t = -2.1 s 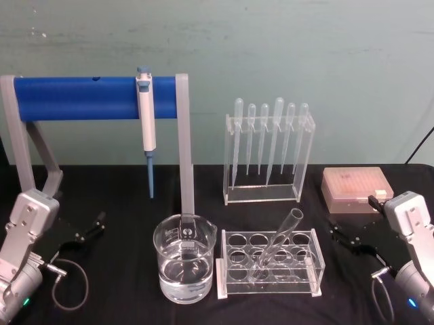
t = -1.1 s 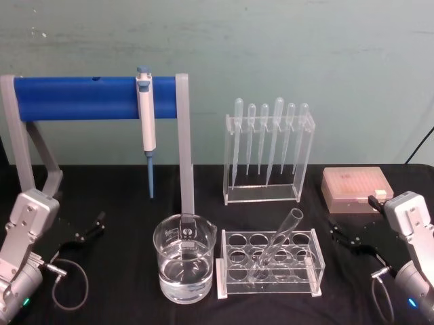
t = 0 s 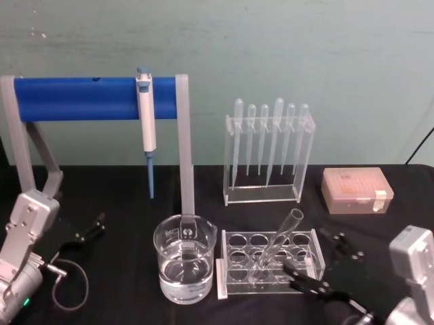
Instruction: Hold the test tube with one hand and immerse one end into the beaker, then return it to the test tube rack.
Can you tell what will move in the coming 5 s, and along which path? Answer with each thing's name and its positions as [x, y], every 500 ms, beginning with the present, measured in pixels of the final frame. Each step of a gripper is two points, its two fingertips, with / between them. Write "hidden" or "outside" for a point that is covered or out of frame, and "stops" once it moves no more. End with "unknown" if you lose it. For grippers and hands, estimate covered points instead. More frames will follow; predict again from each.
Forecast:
glass test tube: [275, 246] [275, 246] [275, 246] [275, 240] [275, 234] [273, 222] [270, 205] [269, 193] stops
robot's right gripper: [284, 264]/[319, 234] [264, 231]/[298, 215] [260, 223]/[288, 212] [267, 220]/[280, 215] [271, 212]/[279, 208] [261, 196]/[269, 191] [257, 178]/[265, 172] [254, 168]/[262, 162] stops

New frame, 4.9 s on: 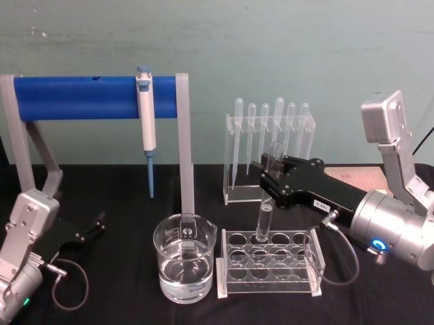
glass test tube: [269, 193] [269, 193] [269, 193] [263, 189] [233, 175] [193, 177] [180, 198] [179, 219] [181, 231] [182, 236] [182, 236]
robot's right gripper: [255, 168]/[263, 162] [255, 168]/[263, 162] [255, 168]/[263, 162] [252, 167]/[260, 160] [210, 150]/[217, 143] [168, 152]/[175, 145] [160, 178]/[167, 170] [161, 200]/[168, 193] [164, 215]/[170, 207] stops

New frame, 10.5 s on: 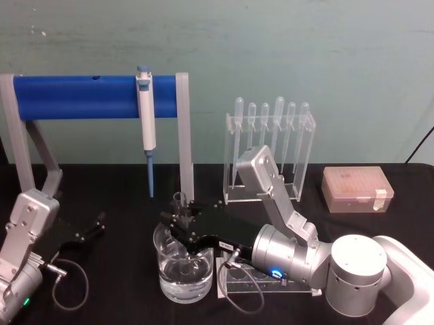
glass test tube: [182, 236] [182, 236] [182, 236] [193, 212] [205, 188] [216, 164] [250, 190] [260, 204] [263, 215] [263, 227] [258, 240]
robot's right gripper: [165, 217]/[172, 209] [165, 217]/[172, 209] [165, 217]/[172, 209] [165, 216]/[172, 208] [157, 184]/[164, 175] [198, 143]/[206, 135] [240, 169]/[248, 162] [244, 182]/[252, 175] [248, 193]/[256, 186] [247, 206]/[255, 200] [243, 218]/[251, 211]

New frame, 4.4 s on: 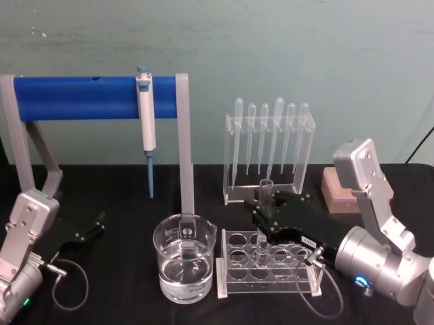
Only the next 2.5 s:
glass test tube: [264, 224] [259, 238] [256, 245] [256, 249] stops
robot's right gripper: [248, 203]/[256, 196] [244, 217]/[251, 210] [236, 209]/[257, 190] [303, 172]/[348, 154] [336, 218]/[380, 201] [335, 214]/[378, 195]

